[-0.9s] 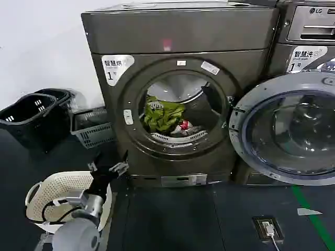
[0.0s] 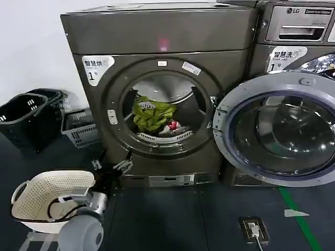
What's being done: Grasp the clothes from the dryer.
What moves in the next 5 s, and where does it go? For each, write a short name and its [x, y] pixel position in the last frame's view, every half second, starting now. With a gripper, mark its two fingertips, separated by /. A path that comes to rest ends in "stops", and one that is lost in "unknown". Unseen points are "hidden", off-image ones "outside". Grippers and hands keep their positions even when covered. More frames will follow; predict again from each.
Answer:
red, white and gray cloth: [174, 129] [164, 129] [154, 129] [152, 131] [150, 134] [147, 140] [147, 147] [147, 151] stops
robot's left gripper: [108, 148]/[128, 148] [107, 148]/[127, 147] [108, 147]/[128, 147] [112, 145]/[132, 145] [111, 143]/[131, 143] [110, 142]/[130, 142] [110, 143]/[130, 142] [112, 141]/[132, 141] [126, 129]/[143, 129] [136, 118]/[152, 118] [145, 118]/[158, 122]

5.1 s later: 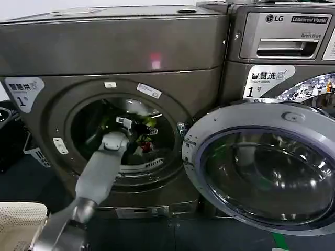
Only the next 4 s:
red, white and gray cloth: [146, 152] [146, 152] [145, 152] [145, 153] [144, 152] [143, 151] [143, 151] [148, 147] [150, 136]
robot's left gripper: [149, 120]/[161, 125] [157, 129]/[162, 141] [151, 137]/[151, 151] [156, 147]/[156, 161] [157, 162]/[157, 163] [156, 164]/[156, 164] [155, 163]/[155, 163] [155, 147]/[155, 147] [153, 120]/[153, 120]

